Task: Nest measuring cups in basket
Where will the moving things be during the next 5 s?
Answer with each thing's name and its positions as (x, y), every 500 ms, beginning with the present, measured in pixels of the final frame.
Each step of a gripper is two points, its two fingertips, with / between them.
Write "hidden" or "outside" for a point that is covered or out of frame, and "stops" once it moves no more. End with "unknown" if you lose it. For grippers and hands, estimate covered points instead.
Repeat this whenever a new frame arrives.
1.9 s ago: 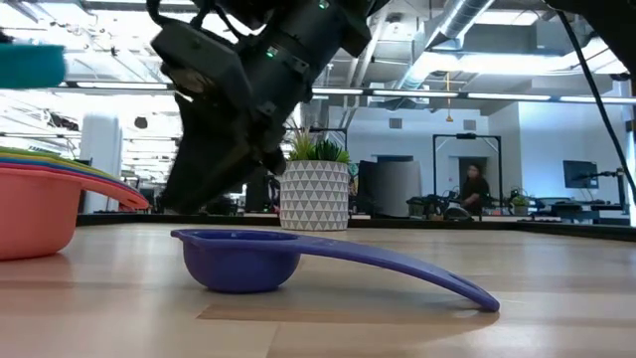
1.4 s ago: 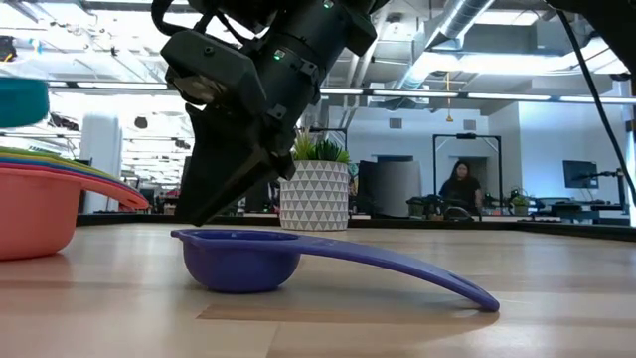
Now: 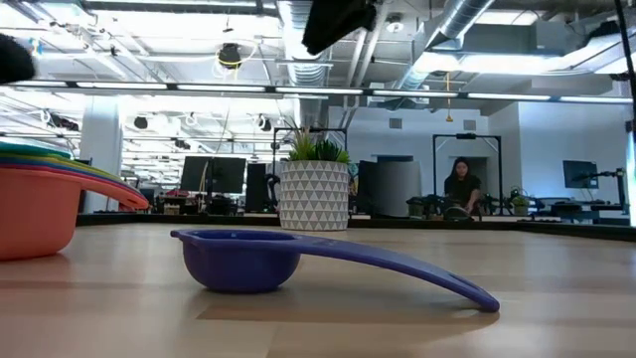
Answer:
teal measuring cup: (22, 165) (33, 168) (43, 171) (48, 172) (48, 172) (48, 172) (47, 173) (44, 173) (40, 173) hidden hidden
robot's left gripper: outside (67, 171)/(67, 171) (127, 152)/(127, 152) (112, 120)/(112, 120) (49, 175)/(49, 175) (76, 178)/(76, 178) (101, 199)/(101, 199) (116, 199)/(116, 199) (72, 179)/(72, 179) outside outside
robot's right gripper: (309, 48)/(315, 56) (318, 47)/(323, 54) (329, 69)/(334, 75) (326, 115)/(331, 119) (263, 122)/(271, 132) (166, 170)/(180, 180) (158, 178)/(171, 187) (162, 183)/(175, 192) (222, 141)/(231, 149) (230, 114)/(238, 123) (236, 121)/(244, 130)

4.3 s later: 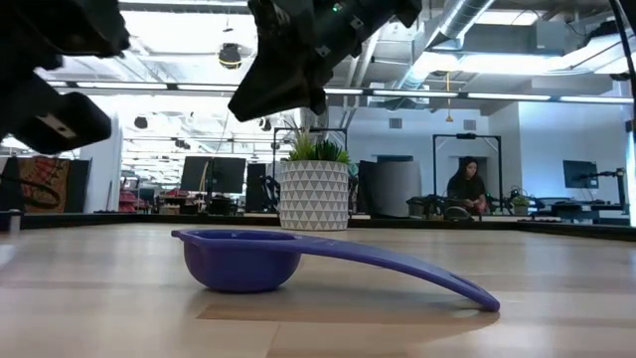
robot's right gripper: (231, 109)/(238, 119) (232, 118)/(240, 127) (234, 119)/(242, 128) (234, 119)/(242, 128) (234, 119)/(242, 128) (239, 124)/(247, 133) (282, 153)/(287, 161) (290, 149)/(294, 164) (264, 115)/(270, 136) (260, 143)/(267, 156) (318, 182)/(321, 186)

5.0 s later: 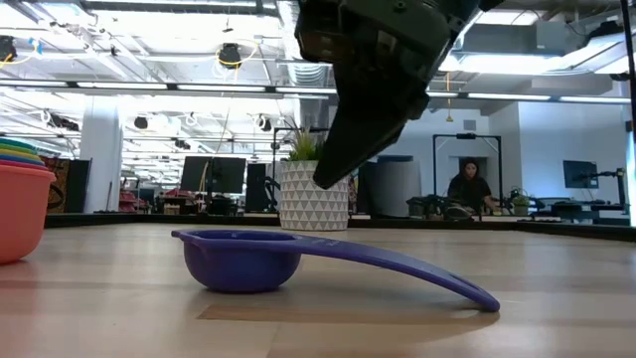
purple measuring cup: (298, 263) (298, 263) (298, 263) (298, 263) (313, 254) (316, 228) (266, 196) (217, 164) (217, 68) (214, 35) (217, 37)
teal measuring cup: (2, 162) (46, 165) (81, 168) stops
green measuring cup: (3, 173) (44, 176) (78, 178) stops
yellow measuring cup: (4, 182) (46, 184) (79, 185) stops
blue measuring cup: (5, 191) (48, 192) (82, 193) stops
pink measuring cup: (6, 201) (50, 201) (85, 202) stops
large orange measuring cup: (8, 213) (54, 213) (91, 213) stops
robot's left gripper: outside outside (76, 145)/(53, 139) (96, 97)/(86, 70) (130, 54)/(128, 14) (165, 71)/(172, 45) (164, 79)/(171, 55) (129, 76)/(136, 53) (147, 44)/(157, 14) (176, 44)/(190, 22) (184, 48)/(191, 27)
robot's right gripper: (318, 182)/(321, 186) (327, 187)/(331, 190) (308, 172)/(312, 178) (264, 144)/(279, 173) (249, 194)/(265, 209) (226, 275)/(241, 272) (227, 253)/(229, 253) (189, 171)/(194, 173) (231, 49)/(237, 53) (230, 31)/(236, 35) (230, 30)/(236, 34)

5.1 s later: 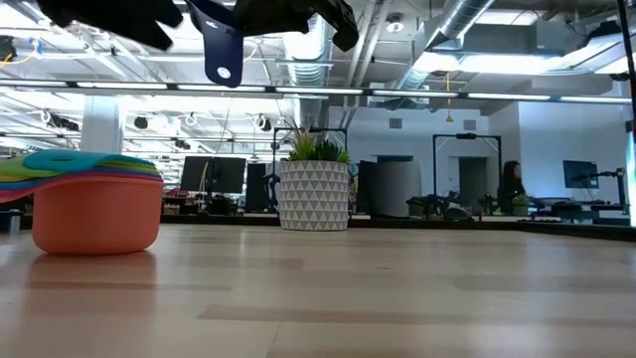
purple measuring cup: (219, 38) hidden hidden hidden (125, 8) (78, 49) (60, 75) (67, 98) (63, 126) (73, 145) (97, 159)
robot's left gripper: (179, 33)/(185, 9) outside outside outside outside (61, 56)/(61, 56) (45, 64)/(45, 64) (23, 85)/(23, 84) (47, 114)/(50, 108) (50, 84)/(61, 54) outside
robot's right gripper: (230, 28)/(235, 32) outside outside outside outside outside outside outside outside outside (197, 64)/(238, 101)

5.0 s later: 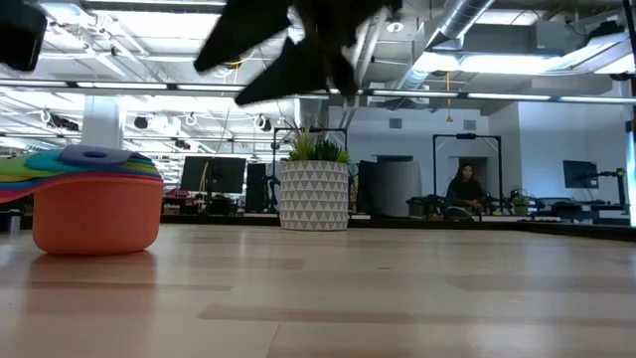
purple measuring cup: (97, 159) (97, 159) (116, 163) (148, 169) (171, 173) (176, 174) (178, 175) (178, 176) (186, 178) stops
teal measuring cup: (81, 168) (81, 168) (102, 171) (135, 175) (162, 179) (169, 180) (172, 181) (174, 182) (182, 183) stops
green measuring cup: (78, 178) (78, 178) (97, 180) (131, 182) (157, 185) (165, 186) (168, 187) (171, 188) (179, 188) stops
yellow measuring cup: (79, 185) (79, 185) (97, 186) (127, 189) (153, 191) (160, 192) (164, 192) (168, 193) (176, 193) stops
blue measuring cup: (82, 193) (82, 193) (99, 194) (127, 196) (150, 198) (157, 198) (161, 198) (166, 199) (173, 199) stops
pink measuring cup: (85, 202) (85, 202) (100, 203) (125, 204) (148, 205) (154, 205) (158, 205) (164, 206) (170, 205) stops
large orange measuring cup: (91, 213) (91, 213) (104, 213) (125, 214) (144, 214) (149, 214) (154, 214) (160, 214) (167, 213) stops
robot's left gripper: outside outside (38, 215)/(39, 207) (103, 202)/(105, 194) (138, 197)/(141, 190) (142, 185)/(143, 178) (148, 191)/(150, 186) (165, 194)/(167, 190) (173, 191)/(176, 187) (191, 182)/(194, 178) (198, 70)/(198, 63)
robot's right gripper: (197, 64)/(238, 101) (193, 159)/(233, 187) (177, 146)/(219, 179) (188, 161)/(228, 187) (175, 124)/(212, 160) (238, 123)/(263, 142) (237, 199)/(267, 207) (211, 177)/(241, 192) (230, 147)/(254, 166) (251, 155)/(281, 177) (234, 53)/(259, 83)

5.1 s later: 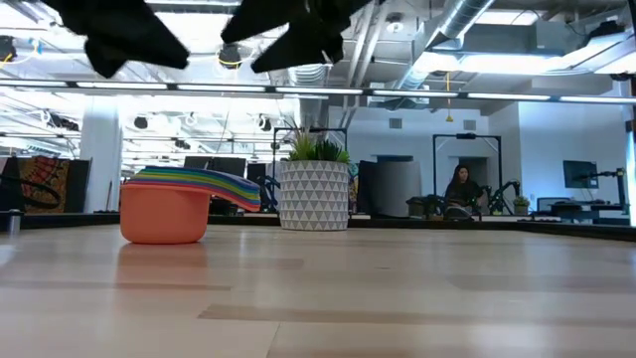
robot's left gripper: (191, 59)/(191, 53) (175, 90)/(177, 89) (165, 116)/(166, 117) (164, 117)/(165, 118) (164, 118)/(166, 119) (146, 150)/(148, 151) (146, 150)/(148, 151) (148, 147)/(150, 148) stops
robot's right gripper: (225, 44)/(256, 74) (238, 65)/(271, 95) (189, 126)/(228, 143) (215, 130)/(247, 140) (241, 114)/(274, 136) (233, 120)/(269, 142) (214, 149)/(252, 168) (203, 159)/(245, 177) (192, 168)/(236, 186) (194, 176)/(236, 192) (202, 181)/(239, 194)

